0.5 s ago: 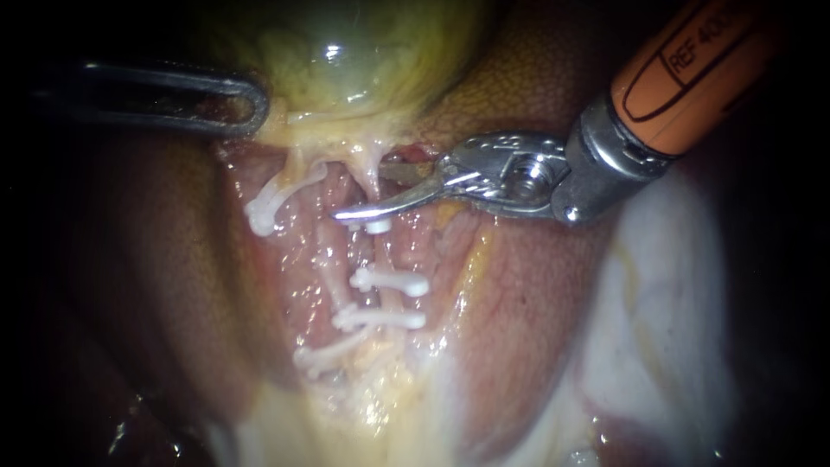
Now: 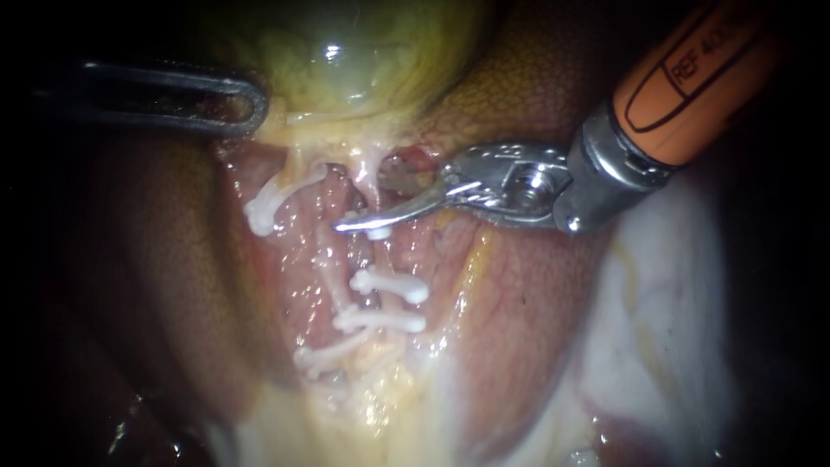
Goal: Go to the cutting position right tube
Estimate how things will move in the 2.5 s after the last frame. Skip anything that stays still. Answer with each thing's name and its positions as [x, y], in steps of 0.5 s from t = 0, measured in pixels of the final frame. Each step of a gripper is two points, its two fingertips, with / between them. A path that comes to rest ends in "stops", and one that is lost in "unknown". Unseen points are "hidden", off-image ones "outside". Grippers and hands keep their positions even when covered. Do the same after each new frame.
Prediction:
white surgical clip: [368, 228] [357, 232] [358, 233] [358, 233] [352, 232] [350, 230]
right gripper: [336, 227]/[349, 176] [333, 275]/[329, 210] [329, 299]/[314, 240] [325, 318]/[297, 264] [320, 317]/[272, 264] [309, 315]/[262, 257]

